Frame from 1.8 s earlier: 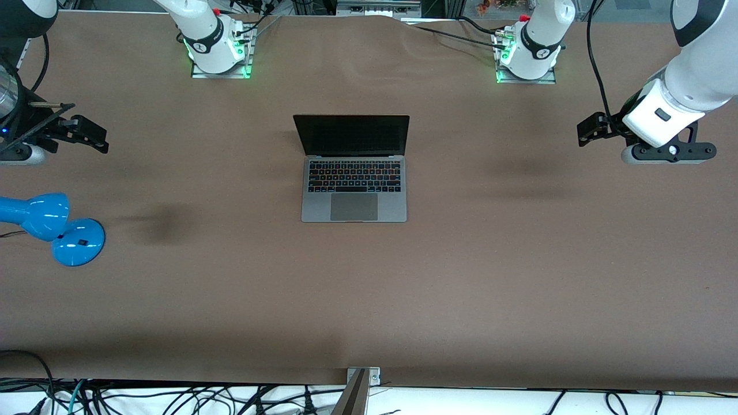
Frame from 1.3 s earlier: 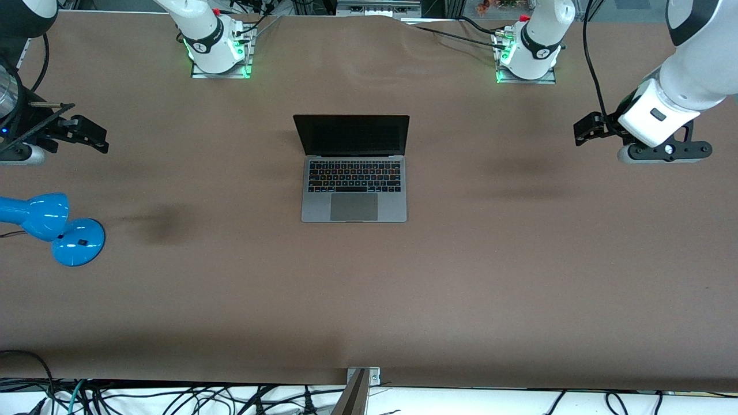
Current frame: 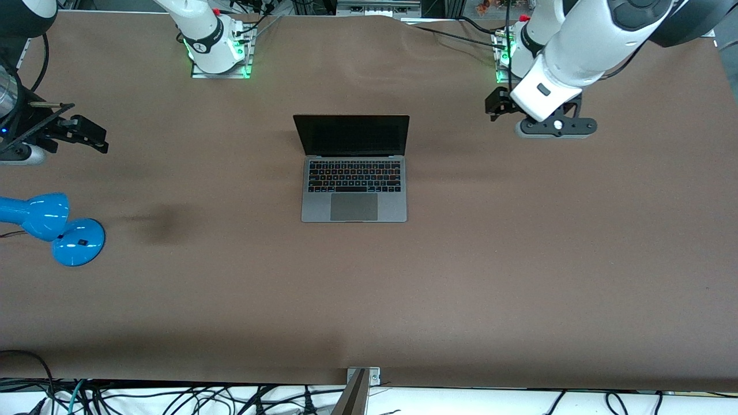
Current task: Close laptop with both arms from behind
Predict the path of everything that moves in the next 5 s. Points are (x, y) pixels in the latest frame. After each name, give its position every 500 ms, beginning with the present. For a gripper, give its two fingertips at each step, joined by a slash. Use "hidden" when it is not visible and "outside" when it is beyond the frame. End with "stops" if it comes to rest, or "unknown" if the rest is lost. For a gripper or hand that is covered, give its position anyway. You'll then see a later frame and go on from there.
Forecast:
grey laptop: (353, 168) (353, 168) (353, 168) (353, 168) (353, 168) (353, 168) (353, 170) (353, 172) (353, 180) (354, 187) (354, 190)
robot's left gripper: (494, 118)/(536, 118) (452, 108)/(493, 108) (410, 83)/(449, 81) (386, 76)/(411, 74) (396, 84)/(397, 83) (399, 88)/(399, 88) (403, 96)/(403, 96) (403, 115)/(403, 115) (403, 137)/(403, 137) (403, 151)/(403, 151) (402, 156)/(403, 156)
robot's right gripper: (58, 149)/(104, 149) (61, 147)/(107, 147) (95, 142)/(140, 138) (161, 136)/(199, 125) (202, 121)/(230, 117) (254, 100)/(255, 100) (286, 93)/(286, 92) (301, 102)/(302, 102) (309, 110)/(310, 110) (305, 133)/(305, 133) (304, 156)/(304, 156)

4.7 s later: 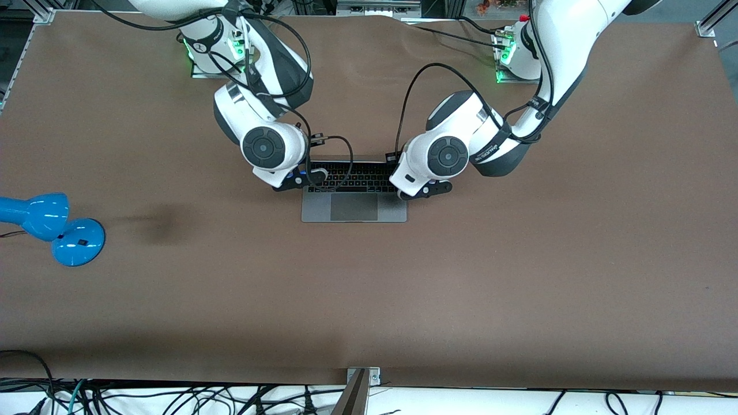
robot's left gripper: (403, 154)/(403, 154) (403, 160)/(404, 160) (406, 170)/(406, 170) (405, 188)/(406, 188) (404, 203)/(404, 203) (404, 205)/(404, 205) (403, 211)/(409, 209) (426, 204)/(456, 197) (496, 173)/(538, 172) (562, 140)/(605, 136) (607, 138)/(650, 132)
robot's right gripper: (303, 143)/(304, 143) (308, 162)/(308, 162) (311, 175)/(312, 175) (310, 186)/(310, 186) (307, 196)/(307, 196) (311, 204)/(311, 204) (300, 218)/(310, 217) (247, 215)/(280, 213) (194, 219)/(229, 218) (129, 201)/(171, 203) (80, 146)/(126, 152)

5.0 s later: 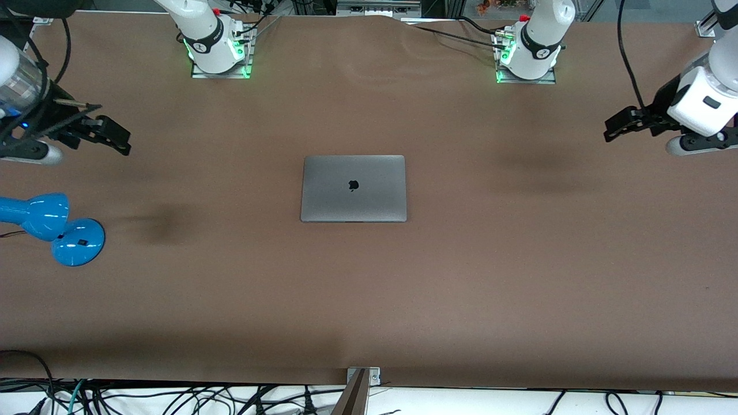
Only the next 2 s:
robot's right gripper: (81, 146)/(127, 152) (74, 148)/(118, 154) (65, 148)/(108, 153) stops

